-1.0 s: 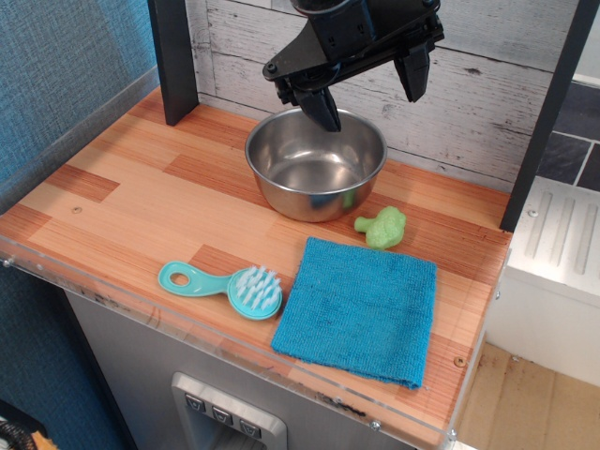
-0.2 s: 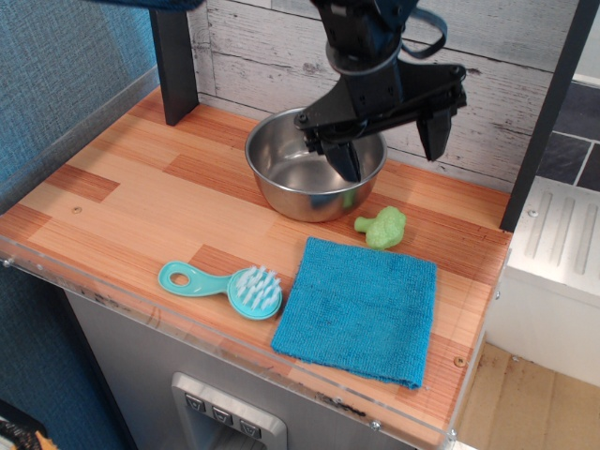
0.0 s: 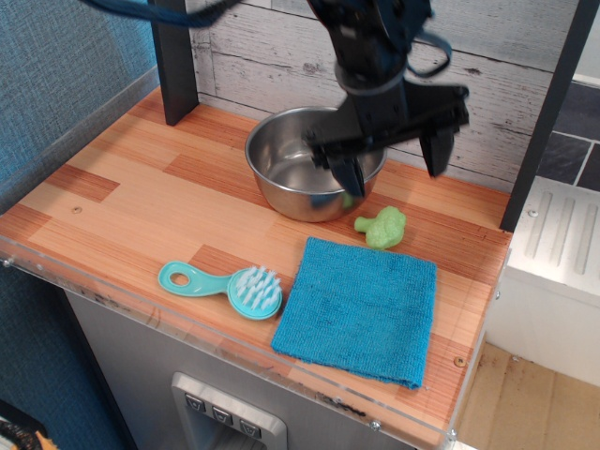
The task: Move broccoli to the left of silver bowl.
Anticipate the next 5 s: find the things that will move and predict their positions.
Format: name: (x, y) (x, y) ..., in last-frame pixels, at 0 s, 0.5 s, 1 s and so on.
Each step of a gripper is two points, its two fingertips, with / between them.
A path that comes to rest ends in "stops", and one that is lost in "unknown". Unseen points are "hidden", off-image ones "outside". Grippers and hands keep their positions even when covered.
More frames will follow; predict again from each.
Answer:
green toy broccoli: (382, 228) (382, 228) (382, 228) (406, 220) (432, 188) (385, 95) (250, 31) (171, 61) (156, 95) (217, 126) (244, 147)
black robot gripper: (358, 196)/(436, 174) (355, 222)/(427, 206) (352, 248)/(419, 238) (382, 240)/(439, 230) (406, 208)/(468, 197) (359, 123)/(425, 100) (230, 61)/(288, 31) (153, 88)/(204, 62) (141, 119)/(187, 95) (202, 149)/(244, 127) (227, 169)/(266, 145)

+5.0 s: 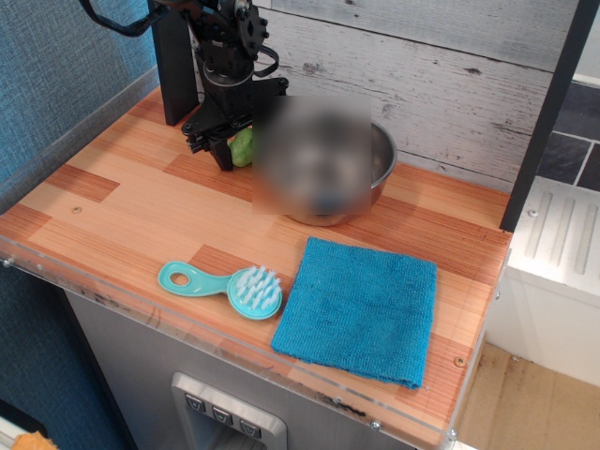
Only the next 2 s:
green toy broccoli: (244, 147) (234, 149) stops
black robot gripper: (227, 169)/(266, 145) (214, 175)/(261, 144) (206, 169)/(255, 139) (195, 124)/(246, 86) (186, 98)/(241, 57)

